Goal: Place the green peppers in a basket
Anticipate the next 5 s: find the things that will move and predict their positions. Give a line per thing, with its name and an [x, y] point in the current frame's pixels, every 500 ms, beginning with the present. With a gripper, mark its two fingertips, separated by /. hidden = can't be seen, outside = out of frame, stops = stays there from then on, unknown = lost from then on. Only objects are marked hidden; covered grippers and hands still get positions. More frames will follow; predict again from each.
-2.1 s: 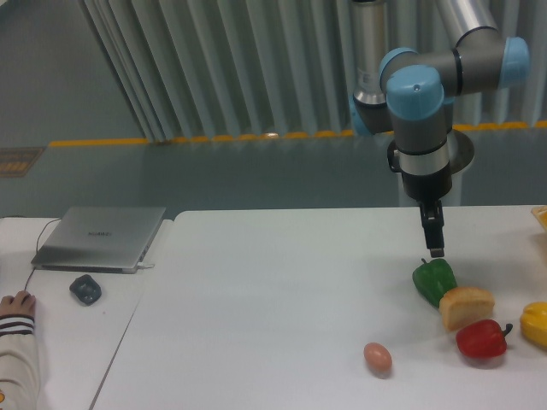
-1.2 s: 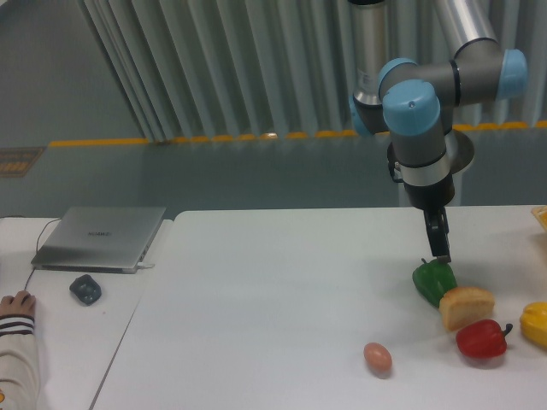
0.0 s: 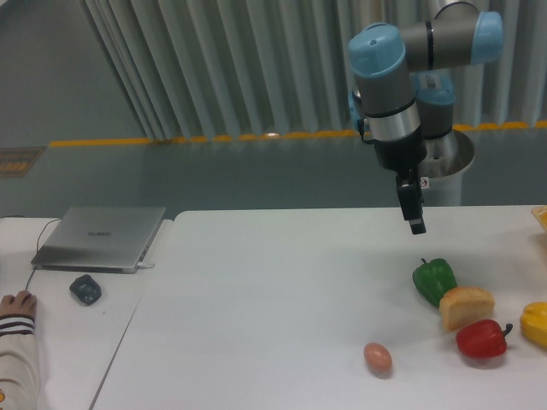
gripper: [419, 231]/[418, 203] [411, 234]/[411, 206] [405, 239]/[407, 210] [404, 239]/[405, 211] [404, 241]/[406, 212] [404, 242]/[404, 213] [408, 240]/[408, 211] [432, 238]/[428, 209] [460, 235]/[451, 206] [461, 236]/[451, 207] [456, 237]/[447, 208]

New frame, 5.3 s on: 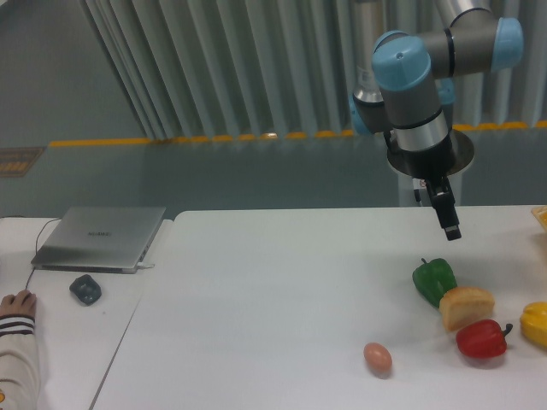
gripper: [454, 236]/[445, 207] [449, 246]/[442, 216] [441, 251]/[433, 220] [443, 265]/[427, 237] [440, 267]/[424, 239] [436, 265]/[420, 237] [436, 263]/[421, 236] [433, 263]/[418, 235] [435, 264]/[420, 236] [444, 263]/[427, 236] [443, 262]/[427, 235]

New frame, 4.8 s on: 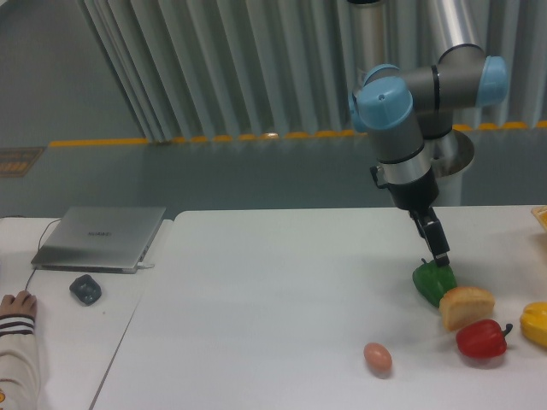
gripper: [443, 262]/[427, 235] [440, 266]/[424, 238] [424, 269]/[407, 242] [422, 271]/[403, 244] [422, 271]/[404, 243] [425, 266]/[406, 240] [428, 263]/[409, 238] [433, 261]/[413, 236] [431, 257]/[412, 232] stops

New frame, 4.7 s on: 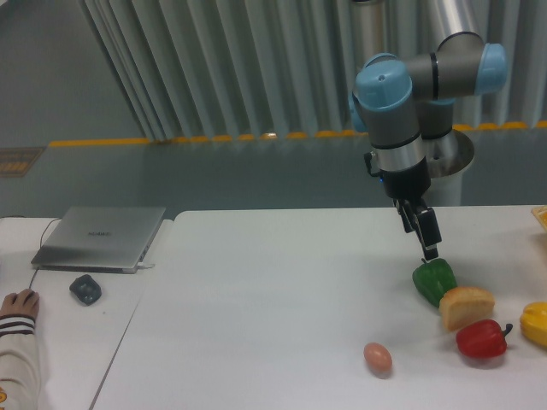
gripper: [432, 257]/[413, 232] [426, 253]/[408, 229] [422, 252]/[405, 228] [420, 251]/[403, 227] [417, 250]/[400, 226] [416, 247]/[400, 224] [416, 247]/[400, 224] [416, 249]/[400, 225] [414, 249]/[398, 225] stops

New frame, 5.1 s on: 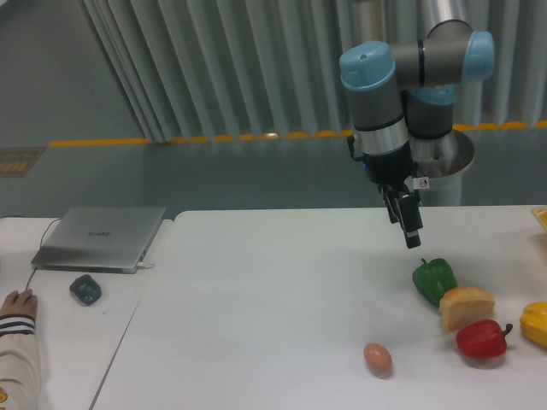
gripper: [414, 244]/[398, 222] [414, 244]/[398, 222] [415, 245]/[399, 222] [416, 244]/[399, 222] [415, 244]/[398, 222] [415, 245]/[398, 223] [415, 240]/[398, 218] [414, 228]/[395, 209] [410, 223]/[390, 205] [407, 218]/[388, 201] [409, 225]/[389, 206]

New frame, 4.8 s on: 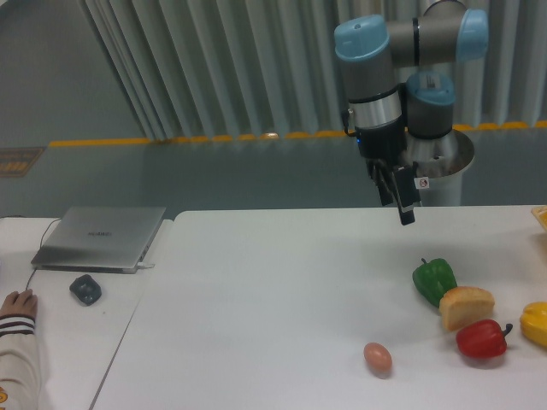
gripper: [408, 222]/[389, 204] [408, 226]/[389, 208] [407, 228]/[389, 208] [410, 235]/[391, 215] [413, 255]/[394, 231] [415, 256]/[395, 232] [416, 244]/[395, 222] [403, 223]/[384, 205] [400, 232]/[381, 212] [405, 240]/[384, 220] [410, 246]/[389, 225]

